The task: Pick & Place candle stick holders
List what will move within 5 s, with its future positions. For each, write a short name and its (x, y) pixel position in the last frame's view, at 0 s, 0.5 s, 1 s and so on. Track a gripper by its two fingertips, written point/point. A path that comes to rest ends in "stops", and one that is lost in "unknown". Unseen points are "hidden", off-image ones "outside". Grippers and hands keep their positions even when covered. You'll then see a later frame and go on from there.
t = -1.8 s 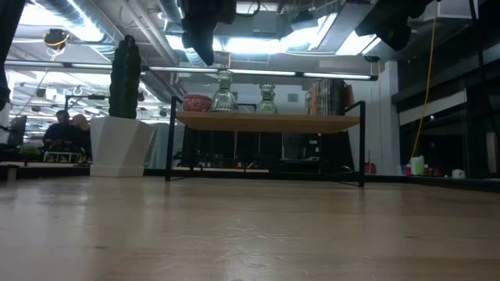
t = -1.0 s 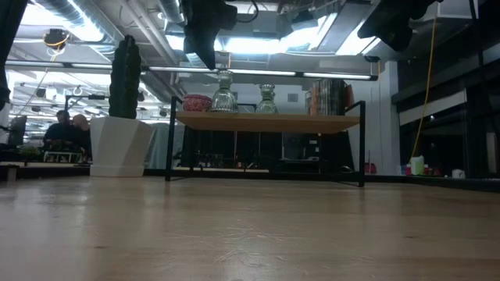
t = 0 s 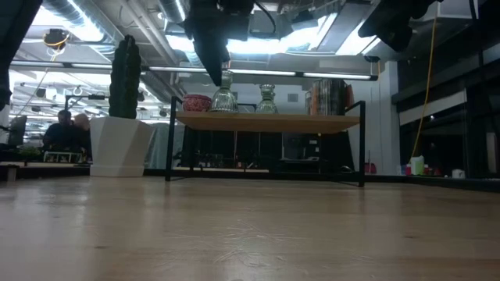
ribbed clear glass candlestick holder: (225, 94) (227, 94) (229, 96) (229, 96) (230, 96) (236, 96) (249, 96) (250, 96) (251, 97) (252, 97) (255, 96)
robot's left gripper: (217, 85)/(217, 85) (226, 85)/(226, 85) (232, 80)/(232, 80) (212, 79)/(212, 79) (214, 83)/(214, 83) (224, 84)/(224, 84) (240, 78)/(240, 78) (238, 79)/(238, 79) (238, 90)/(238, 90) (240, 93)/(240, 93) (246, 90)/(246, 90)

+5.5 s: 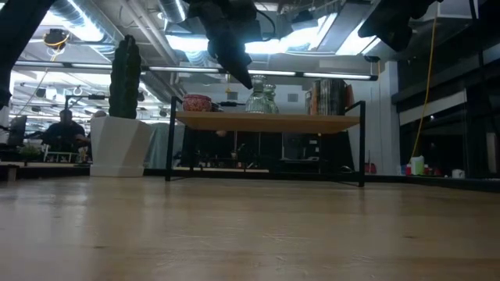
robot's left gripper: (250, 88)/(250, 88) (254, 86)/(254, 86) (255, 83)/(255, 83) (260, 81)/(260, 81) (261, 81)/(261, 81) (254, 77)/(254, 77) (250, 49)/(250, 49) (262, 34)/(262, 34) (280, 10)/(280, 10) outside outside
robot's right gripper: (359, 36)/(359, 37) (359, 36)/(359, 37) (359, 36)/(359, 37) (359, 36)/(359, 37) (359, 36)/(359, 37) (359, 36)/(359, 37) (359, 36)/(359, 37) (359, 36)/(359, 37) (360, 36)/(359, 36) (374, 14)/(374, 15) outside

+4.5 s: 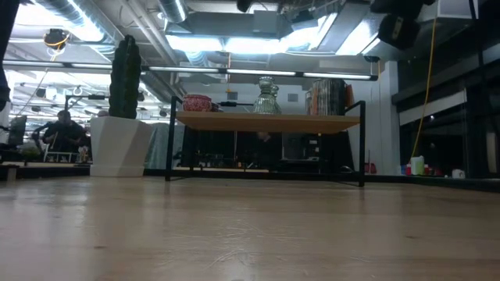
robot's left gripper: outside outside outside outside outside (167, 32)/(167, 32) (157, 57)/(157, 57) (154, 66)/(154, 66) (152, 75)/(152, 75) (150, 63)/(150, 63) (150, 63)/(150, 63)
robot's right gripper: (374, 14)/(374, 15) outside outside outside (393, 1)/(393, 1) (393, 25)/(393, 25) (393, 50)/(393, 50) (396, 65)/(396, 65) (396, 72)/(396, 72) (391, 85)/(391, 85) (391, 85)/(391, 85)

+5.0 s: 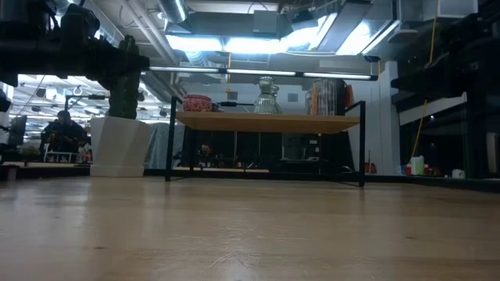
robot's left gripper: (150, 63)/(150, 63) (148, 60)/(148, 60) (136, 54)/(136, 54) (127, 58)/(127, 58) stops
robot's right gripper: (391, 85)/(391, 85) (391, 85)/(391, 85) (391, 85)/(391, 85) (391, 85)/(391, 85) (391, 85)/(391, 85) (391, 85)/(391, 85) (391, 85)/(391, 85) (391, 84)/(391, 84) (401, 66)/(401, 66) stops

